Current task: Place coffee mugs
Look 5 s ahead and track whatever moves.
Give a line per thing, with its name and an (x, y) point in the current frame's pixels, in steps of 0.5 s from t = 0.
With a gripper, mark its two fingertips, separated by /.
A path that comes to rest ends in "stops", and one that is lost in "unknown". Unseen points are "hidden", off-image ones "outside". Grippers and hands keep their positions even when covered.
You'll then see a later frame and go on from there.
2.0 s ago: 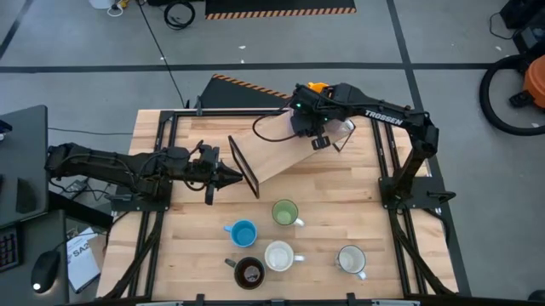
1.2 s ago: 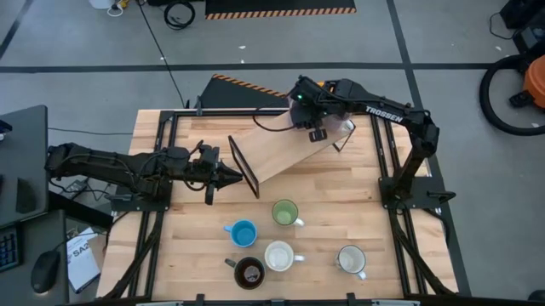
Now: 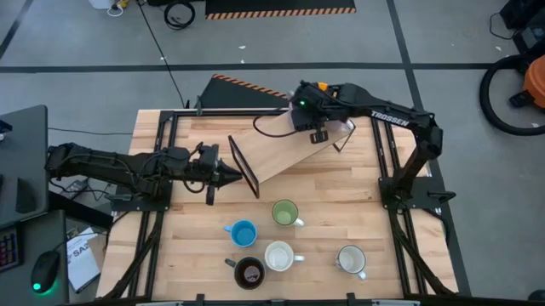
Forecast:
robot's right gripper: (304, 120)/(303, 112) (303, 125)/(303, 117) (295, 160)/(295, 151) (292, 193)/(292, 184) (289, 219)/(287, 211) (291, 231)/(288, 221) (294, 228)/(291, 221) (298, 218)/(297, 216) (311, 194)/(310, 192) (320, 160)/(319, 158) (319, 147)/(319, 145)

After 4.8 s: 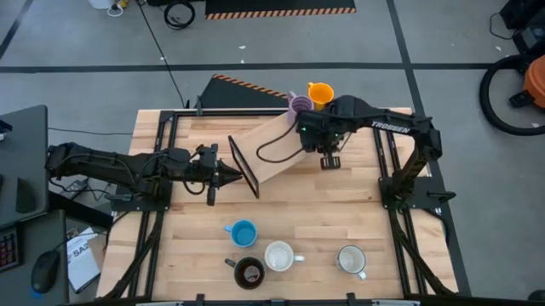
robot's left gripper: (243, 174)/(243, 177) (243, 174)/(243, 177) (243, 174)/(243, 177) (243, 174)/(243, 177) (241, 178)/(241, 181) (232, 209)/(231, 212) (236, 219)/(234, 222) (241, 225)/(240, 228) (251, 235)/(252, 238) (255, 233)/(260, 242) (252, 234)/(257, 242)
robot's right gripper: (320, 150)/(320, 148) (318, 144)/(318, 142) (320, 144)/(319, 141) (320, 138)/(320, 132) (322, 144)/(322, 137) (310, 164)/(310, 156) (298, 196)/(298, 188) (296, 205)/(298, 197) (304, 205)/(306, 198) (308, 206)/(310, 199) (308, 208)/(312, 201)

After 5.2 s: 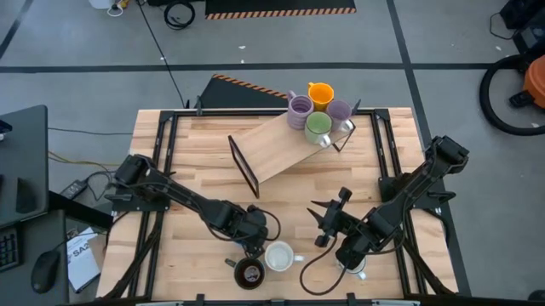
blue mug: hidden hidden hidden (223, 201) (225, 178) (245, 145) (261, 131) (276, 122) stops
robot's left gripper: (252, 234)/(256, 243) (249, 238)/(250, 241) (241, 238)/(242, 240) (226, 207)/(227, 209) (223, 185)/(223, 187) (243, 150)/(244, 152) (269, 138)/(269, 139) (279, 130)/(279, 132) (274, 130)/(274, 132) (273, 131)/(274, 132) (276, 129)/(278, 135)
robot's right gripper: (308, 208)/(311, 201) (305, 212)/(309, 205) (304, 212)/(307, 205) (303, 206)/(306, 199) (296, 190)/(299, 183) (296, 188)/(300, 181) (307, 180)/(311, 173) (318, 175)/(321, 168) stops

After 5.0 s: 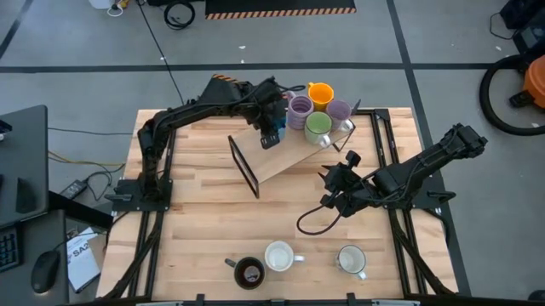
robot's left gripper: (276, 129)/(278, 135) (281, 125)/(283, 131) (284, 121)/(286, 126) (285, 117)/(287, 123) (281, 114)/(283, 120) (283, 116)/(285, 122) (286, 113)/(288, 119) (286, 113)/(287, 119) (281, 122)/(282, 129) (275, 172)/(273, 179) (270, 212)/(269, 219)
robot's right gripper: (318, 173)/(322, 167) (318, 173)/(322, 167) (318, 173)/(322, 167) (318, 173)/(322, 167) (317, 173)/(321, 167) (317, 173)/(321, 167) (317, 173)/(320, 167) (317, 173)/(320, 167) (318, 172)/(321, 166) (320, 185)/(323, 178) (325, 185)/(328, 179)

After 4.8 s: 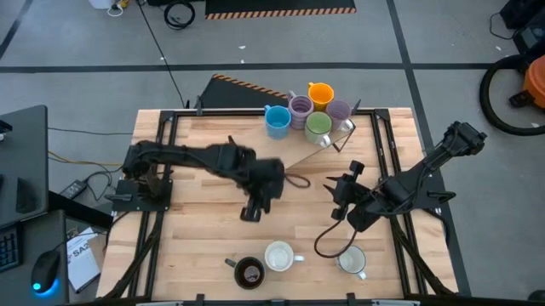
robot's left gripper: (272, 198)/(270, 205) (270, 229)/(271, 237) (270, 256)/(271, 264) (259, 283)/(264, 289) (266, 290)/(271, 295) (267, 295)/(273, 300) (263, 295)/(269, 300) (260, 284)/(265, 290) (257, 286)/(262, 291) (252, 280)/(254, 282) (245, 277)/(246, 279)

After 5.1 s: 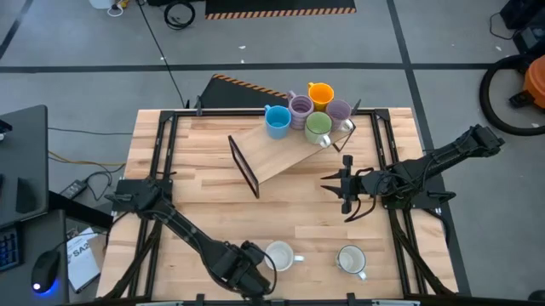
dark gray mug: hidden hidden hidden (278, 195) (262, 168) (251, 146) (250, 137) (250, 131) (251, 132) stops
robot's left gripper: (242, 275)/(243, 278) (239, 252)/(240, 254) (253, 228)/(254, 231) (275, 205)/(276, 208) (261, 178)/(262, 181) (251, 156)/(251, 158) (248, 143)/(249, 145) (249, 138)/(249, 140) (252, 138)/(252, 141) (254, 136)/(255, 143) (257, 136)/(259, 144)

